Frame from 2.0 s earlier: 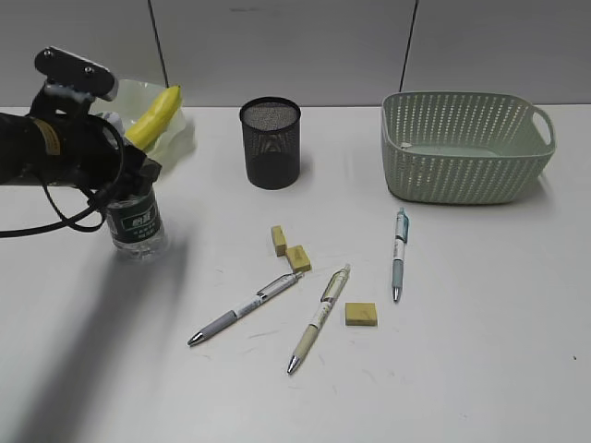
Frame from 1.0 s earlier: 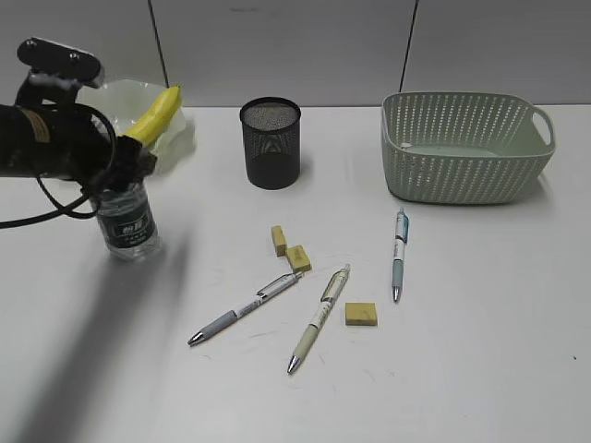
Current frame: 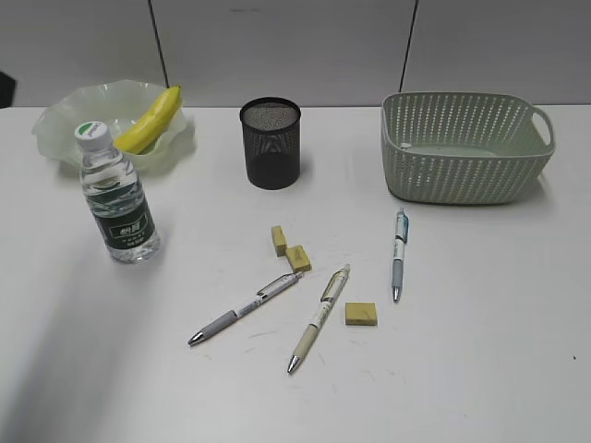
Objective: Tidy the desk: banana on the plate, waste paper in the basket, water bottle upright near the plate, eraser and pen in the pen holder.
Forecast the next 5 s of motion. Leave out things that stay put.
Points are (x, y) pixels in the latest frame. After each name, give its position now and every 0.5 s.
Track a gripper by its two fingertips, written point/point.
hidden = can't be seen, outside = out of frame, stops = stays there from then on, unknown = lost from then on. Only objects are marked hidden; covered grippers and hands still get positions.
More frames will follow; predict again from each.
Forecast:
robot's left gripper: outside/(2, 91) outside stops
robot's right gripper: outside outside outside outside outside outside (538, 147)/(589, 143) (439, 170)/(491, 171) (393, 212)/(439, 217) (386, 243)/(429, 248) (386, 264)/(427, 268)

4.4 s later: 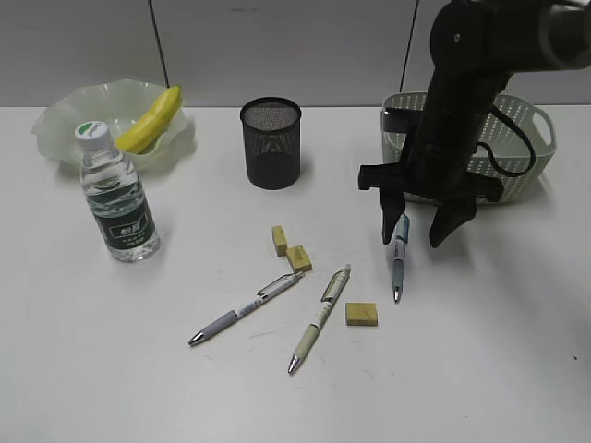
blue and white pen: (400, 254) (400, 254) (400, 255) (382, 195) (343, 110) (308, 84) (275, 63) (275, 96) (268, 121) (261, 129) (261, 129)
robot's right gripper: (388, 238)/(431, 242) (385, 258)/(427, 262) (399, 267)/(408, 267) (379, 220)/(388, 220) (336, 80)/(344, 79) (301, 33)/(308, 32) (279, 78)/(285, 75) (277, 107)/(283, 105) (262, 114)/(295, 103) (294, 83)/(334, 69) (404, 106)/(456, 83)

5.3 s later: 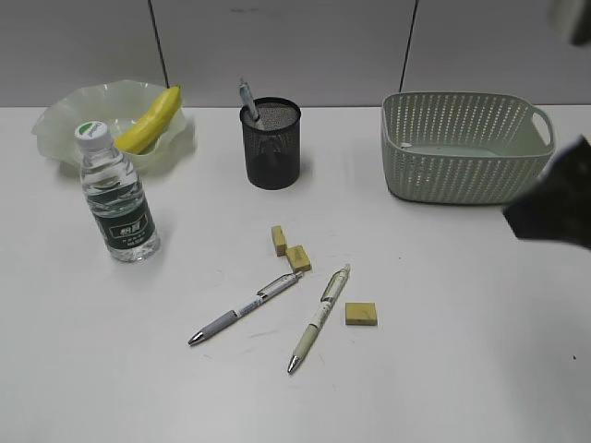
grey and white pen: (247, 308) (247, 308) (247, 308) (247, 308) (247, 308) (247, 308) (247, 308) (247, 307) (261, 272) (297, 170) (291, 139)
robot's left gripper: outside outside outside (90, 152)/(134, 173) (184, 232)/(218, 263) (244, 244)/(266, 283) (243, 264)/(264, 299) (247, 284)/(262, 305) (268, 286)/(274, 292) (316, 127)/(323, 132) outside
robot's right gripper: (528, 224)/(582, 190) outside outside stops

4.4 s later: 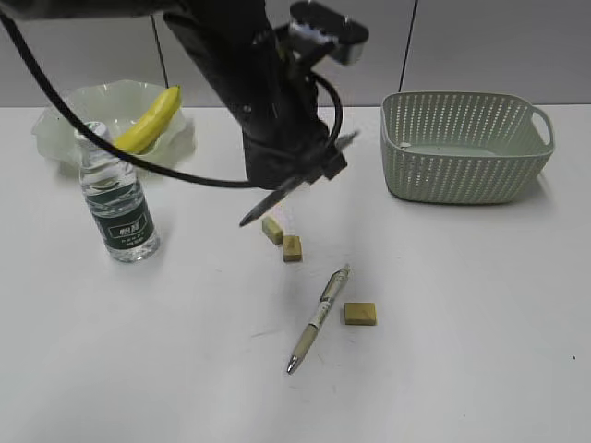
grey and white pen: (299, 179) (293, 148) (287, 117) (281, 86) (273, 114) (269, 128) stops
robot's left gripper: (304, 174)/(311, 180) (316, 24)/(325, 27) outside (288, 69)/(296, 69) (287, 85)/(298, 85) (280, 54)/(303, 55) outside outside outside stops

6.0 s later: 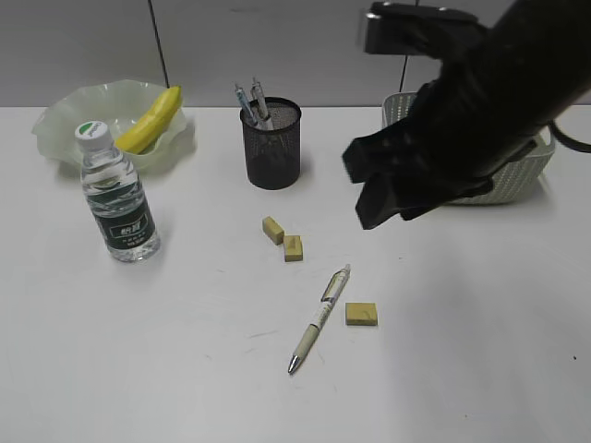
beige pen: (319, 318) (319, 318) (319, 318) (319, 318) (318, 311) (307, 196) (270, 73) (253, 63) (273, 83) (273, 111) (276, 130)
robot's right gripper: (366, 215)/(402, 210) (319, 278)/(357, 278) (291, 301)/(329, 303) (294, 327)/(332, 328) (311, 319)/(320, 318) (316, 228)/(326, 227) (257, 44)/(266, 41) (265, 61)/(273, 59) (270, 82)/(277, 80) (264, 93)/(293, 84) (338, 55)/(378, 42)

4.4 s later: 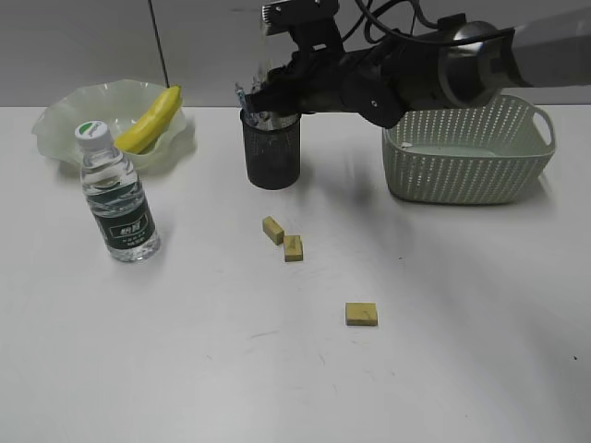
beige pen: (272, 103) (276, 129) (276, 130) (276, 130) (276, 130) (276, 130) (276, 130) (276, 130) (276, 130) (276, 130) hidden
robot's left gripper: outside outside outside outside outside outside outside (156, 195)/(181, 198) (273, 215)/(295, 225) (324, 237)/(353, 263) (340, 286)/(358, 321)
robot's right gripper: (267, 93)/(287, 86) (303, 65)/(340, 55) (410, 53)/(452, 35) (578, 171)/outside outside stops

